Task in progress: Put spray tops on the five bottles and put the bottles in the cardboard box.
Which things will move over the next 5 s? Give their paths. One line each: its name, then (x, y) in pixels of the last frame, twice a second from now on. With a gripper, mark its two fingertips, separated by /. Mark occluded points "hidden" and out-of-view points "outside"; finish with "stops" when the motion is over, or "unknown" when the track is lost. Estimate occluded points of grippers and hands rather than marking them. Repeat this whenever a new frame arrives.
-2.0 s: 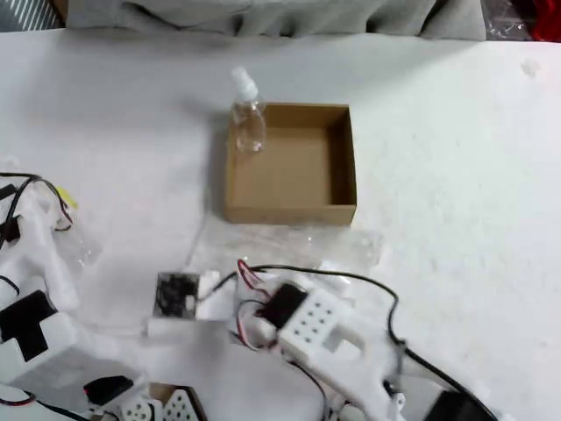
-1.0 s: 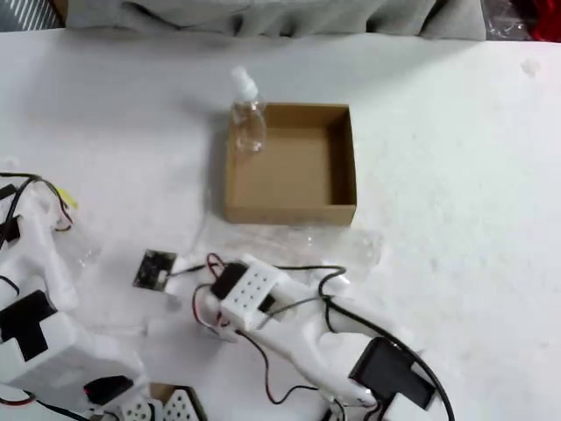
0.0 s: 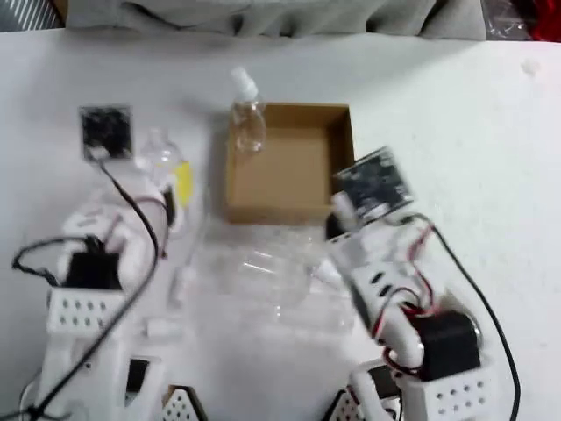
clear plastic bottle: (167, 171) (232, 193) (235, 202) (230, 209) (228, 206) (228, 207) (227, 209) (226, 210) (225, 210) (213, 195) (210, 179)
white spray top: (344, 210) (399, 139) (340, 100) (236, 63) (252, 81) (248, 96) (243, 127) (235, 153) (241, 167) (208, 157) (206, 133)
left gripper: (147, 168)/(188, 161) (213, 182)/(259, 195) (217, 187)/(267, 201) (216, 186)/(261, 209) (215, 182)/(261, 202) (215, 182)/(260, 203) (214, 182)/(259, 205) (213, 183)/(258, 206) (212, 183)/(257, 206) (197, 178)/(242, 187) (194, 162)/(239, 169)
right gripper: (331, 215)/(352, 205) (383, 124)/(415, 125) (309, 87)/(345, 71) (207, 56)/(251, 39) (225, 73)/(268, 60) (223, 85)/(266, 73) (219, 118)/(256, 104) (215, 145)/(246, 133) (217, 153)/(267, 121) (280, 142)/(294, 139) (248, 188)/(258, 183)

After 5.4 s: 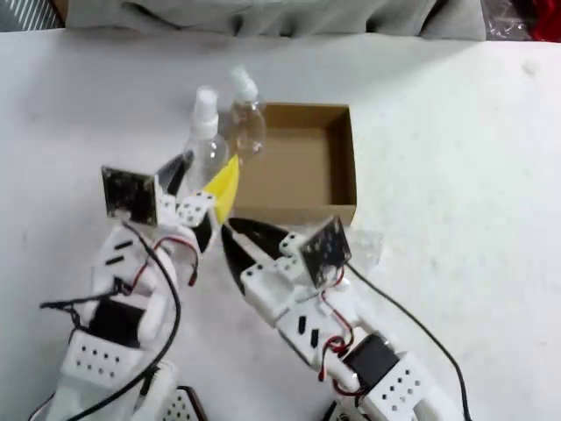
clear plastic bottle: (207, 167) (236, 174) (228, 182) (221, 193) (212, 160) (228, 148) (241, 139) (243, 142) stops
white spray top: (205, 113) (241, 120) (227, 133) (212, 154) (194, 124) (218, 111) (237, 100) (241, 101) stops
left gripper: (192, 150)/(238, 155) (217, 157)/(268, 167) (209, 166)/(259, 175) (200, 173)/(252, 182) (188, 139)/(242, 145) (207, 129)/(256, 134) (223, 121)/(267, 125) (225, 123)/(267, 125) stops
right gripper: (224, 225)/(229, 219) (219, 235)/(231, 221) (218, 235)/(230, 225) (217, 235)/(230, 226) (228, 230)/(234, 226) (285, 207)/(293, 204) (339, 191)/(350, 189) (384, 199)/(392, 199) (401, 202)/(409, 202) stops

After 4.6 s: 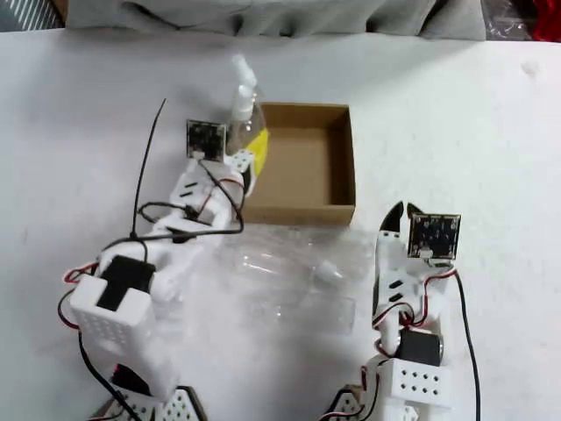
clear plastic bottle: (244, 145) (244, 145) (246, 148) (247, 154) stops
white spray top: (244, 103) (244, 103) (246, 109) (248, 124) (253, 117) stops
left gripper: (228, 126)/(266, 129) (228, 126)/(266, 129) (228, 128)/(274, 133) (228, 136)/(288, 147) (222, 150)/(282, 162) (194, 172)/(260, 187) (127, 209)/(199, 219) (102, 229)/(155, 227) (77, 249)/(111, 235) (72, 253)/(102, 237) (72, 253)/(102, 237)
right gripper: (401, 201)/(409, 202) (401, 201)/(409, 202) (401, 201)/(409, 202) (401, 201)/(409, 202) (401, 201)/(409, 202) (395, 210)/(405, 210) (364, 254)/(384, 250) (332, 290)/(344, 265) (300, 326)/(304, 279) (289, 332)/(291, 277) (283, 323)/(285, 287)

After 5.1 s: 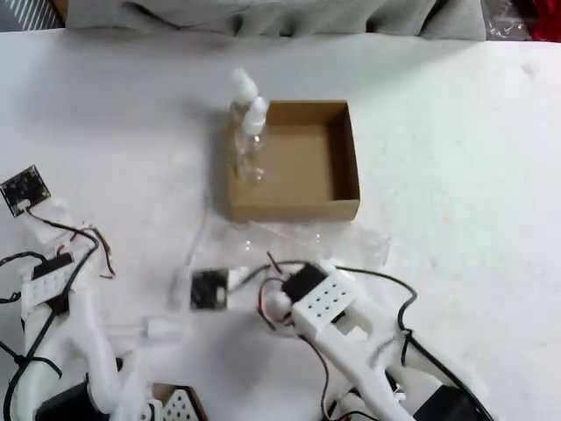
clear plastic bottle: hidden (244, 239) (209, 223) (175, 208) (156, 199) stops
left gripper: (72, 253)/(102, 237) (72, 253)/(102, 237) (67, 253)/(95, 237) (62, 253)/(89, 237) (60, 253)/(86, 237) (57, 255)/(83, 240) (54, 260)/(79, 244) stops
right gripper: (282, 321)/(284, 289) (226, 247)/(256, 226) (192, 231)/(224, 214) (157, 215)/(192, 201) (160, 208)/(199, 191) (201, 236)/(225, 208) (212, 274)/(216, 240) (190, 291)/(185, 258) (187, 290)/(181, 267) (181, 277)/(178, 260) (196, 234)/(201, 218)

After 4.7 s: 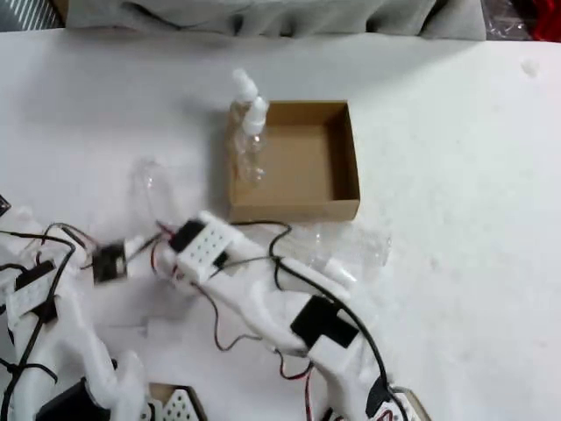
left gripper: (54, 260)/(79, 244) (54, 260)/(79, 244) (57, 257)/(82, 241) (59, 255)/(85, 238) (61, 253)/(88, 235) (61, 253)/(88, 235) (61, 253)/(88, 235) (61, 253)/(88, 235) (61, 253)/(88, 235) (64, 252)/(91, 234) (68, 250)/(95, 233)
right gripper: (177, 270)/(175, 253) (209, 210)/(217, 195) (288, 231)/(299, 218) (366, 251)/(380, 241) (445, 272)/(461, 265) (440, 273)/(453, 262) (435, 273)/(445, 259) (429, 273)/(439, 255) (424, 272)/(437, 249) (412, 253)/(434, 243) (404, 239)/(430, 240)

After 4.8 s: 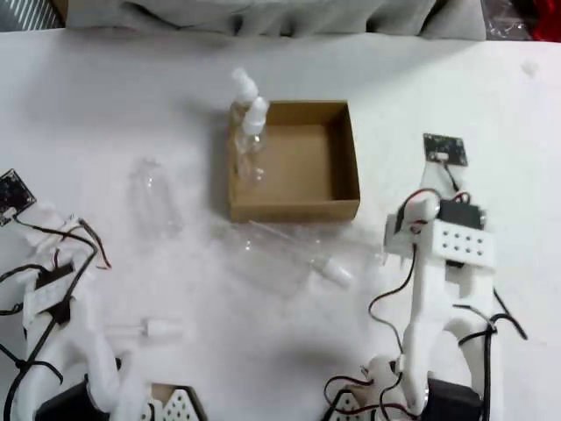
clear plastic bottle: (156, 199) (156, 199) (156, 199) (156, 199) (156, 199) (156, 199) (156, 199) (156, 201) (154, 215) (151, 232) (156, 222)
left gripper: (67, 251)/(93, 233) (71, 249)/(99, 233) (75, 248)/(105, 233) (78, 239)/(116, 225) (79, 226)/(131, 212) (89, 198)/(146, 184) (106, 183)/(160, 171) (112, 184)/(164, 171) (121, 196)/(173, 181) (131, 209)/(183, 193) (136, 205)/(181, 194)

